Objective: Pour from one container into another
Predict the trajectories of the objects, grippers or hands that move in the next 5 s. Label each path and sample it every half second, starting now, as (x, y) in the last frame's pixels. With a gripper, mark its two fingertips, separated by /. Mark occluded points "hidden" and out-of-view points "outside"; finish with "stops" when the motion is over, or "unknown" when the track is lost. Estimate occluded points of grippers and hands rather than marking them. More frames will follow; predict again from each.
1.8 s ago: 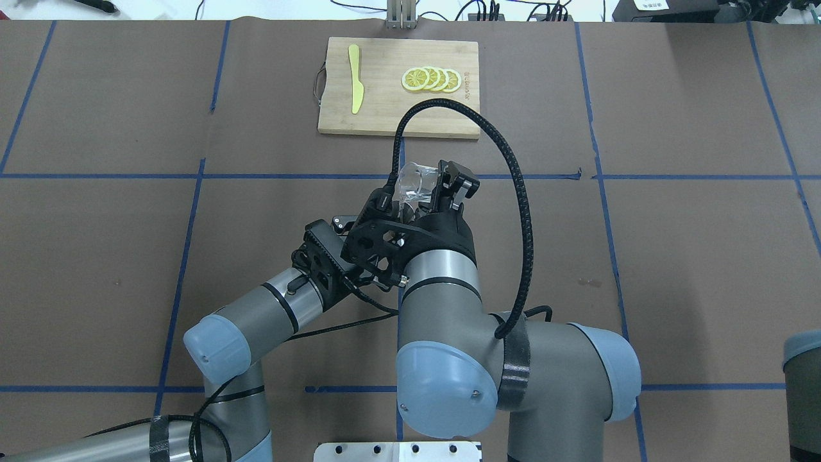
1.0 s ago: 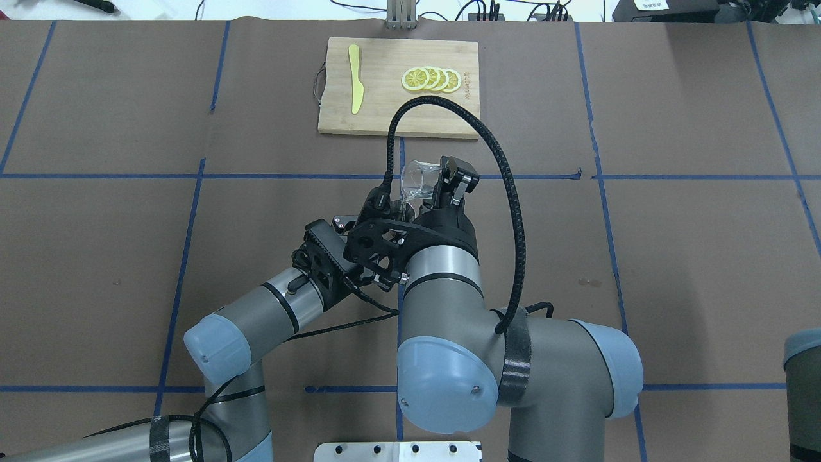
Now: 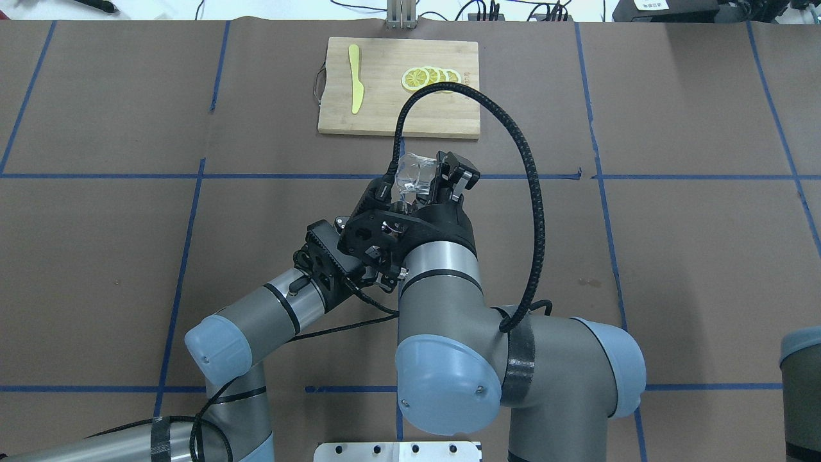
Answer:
steel jigger: hidden (393, 213) (366, 185) (291, 152) (202, 159) (135, 168) (72, 178) (51, 190) (54, 205) (56, 209) (59, 213)
small clear glass cup: (417, 176) (431, 162) (466, 152) (526, 149) (591, 163) (613, 170) (627, 176) stops
robot's left gripper: (408, 221)/(416, 230) (405, 212)/(413, 221) (377, 179)/(386, 187) (300, 146)/(310, 151) (213, 153)/(223, 158) (126, 167)/(136, 171) (72, 178)/(82, 180) (47, 181)/(57, 181) (64, 201)/(74, 202) (67, 204)/(78, 204) (70, 208)/(80, 208)
robot's right gripper: (424, 181)/(442, 155) (424, 171)/(452, 149) (453, 163)/(488, 150) (506, 158)/(541, 151) (570, 168)/(602, 163) (599, 180)/(631, 175) stops

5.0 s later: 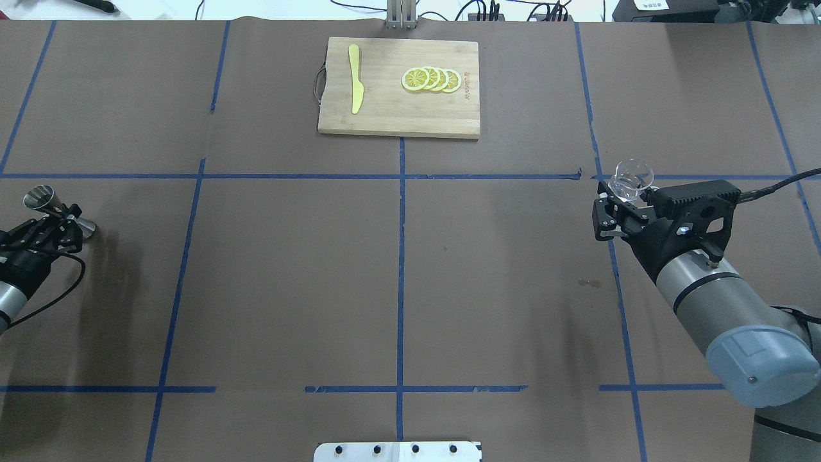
small clear glass cup: (630, 181) (629, 183) (630, 189) (632, 197) (633, 203) (632, 216) (637, 232) (640, 248) (640, 254) stops
robot's left gripper: (70, 208)/(80, 208) (64, 210)/(86, 211) (44, 215)/(89, 218) (26, 219)/(71, 223) (13, 216)/(59, 223) (3, 212)/(51, 222) outside/(27, 204) outside/(13, 186) outside/(2, 175) outside outside
robot's right gripper: (602, 184)/(633, 180) (602, 186)/(632, 182) (603, 190)/(633, 186) (608, 198)/(637, 196) (610, 203)/(638, 201) (608, 213)/(635, 212) (613, 230)/(639, 228) (615, 247)/(641, 246) (618, 252)/(643, 252) stops

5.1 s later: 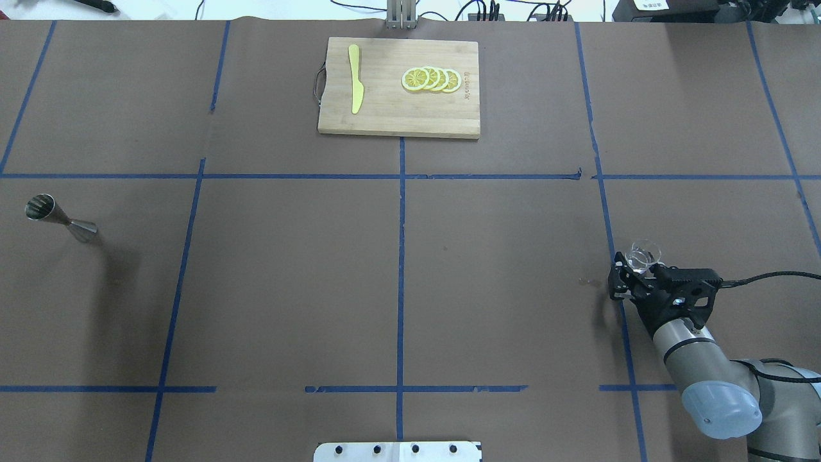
robot's right gripper: (617, 254)/(645, 254) (608, 257)/(654, 257) (616, 252)/(664, 251) (628, 243)/(678, 240) (662, 204)/(714, 198) (726, 169)/(781, 157) outside outside outside outside outside

